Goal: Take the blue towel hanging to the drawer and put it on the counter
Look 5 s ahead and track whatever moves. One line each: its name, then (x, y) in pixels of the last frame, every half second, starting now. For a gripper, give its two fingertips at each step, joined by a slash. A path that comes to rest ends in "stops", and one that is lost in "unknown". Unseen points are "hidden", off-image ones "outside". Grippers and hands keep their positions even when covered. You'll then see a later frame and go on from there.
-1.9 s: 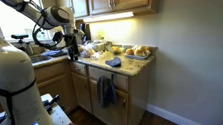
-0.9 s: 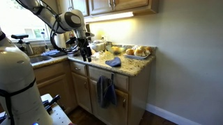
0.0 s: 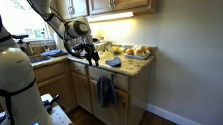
gripper: (98, 66)/(92, 65) (99, 69)/(93, 68) (104, 74)/(96, 73) (106, 81)/(97, 80) (106, 82)/(97, 81) (108, 84)/(99, 83) (111, 85)/(101, 84) (113, 89)/(104, 88) (117, 88)/(108, 87) stops

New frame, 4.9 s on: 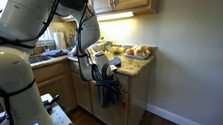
gripper: (117, 88)/(107, 88) (116, 88)/(107, 88) (116, 89)/(112, 89) (116, 87)/(116, 87) (116, 88)/(115, 88) (112, 86)/(111, 86) (106, 82)/(105, 82) (109, 81)/(103, 81) (110, 82)/(101, 82) (115, 85)/(105, 85) (116, 86)/(106, 86)

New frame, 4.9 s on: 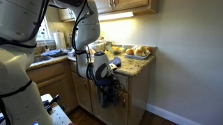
gripper: (116, 86)/(106, 86) (117, 88)/(108, 87) (121, 89)/(111, 89) (121, 87)/(112, 86) (122, 87)/(113, 86) (122, 89)/(112, 88) (119, 91)/(111, 90) (117, 90)/(114, 89) (115, 89)/(115, 89) (116, 89)/(115, 88) (113, 88)/(113, 88)

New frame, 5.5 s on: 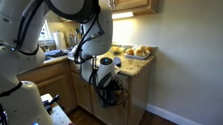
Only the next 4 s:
blue square towel: (111, 94) (110, 91) (110, 88) (110, 83) (110, 77) (114, 69) (116, 63) stops
gripper: (112, 86)/(111, 86) (113, 83)/(112, 83) (111, 81)/(110, 81) (111, 76)/(110, 76) (113, 70)/(112, 71) (118, 61)/(117, 62) (119, 49)/(118, 49) (117, 47)/(116, 48) (119, 52)/(118, 52)

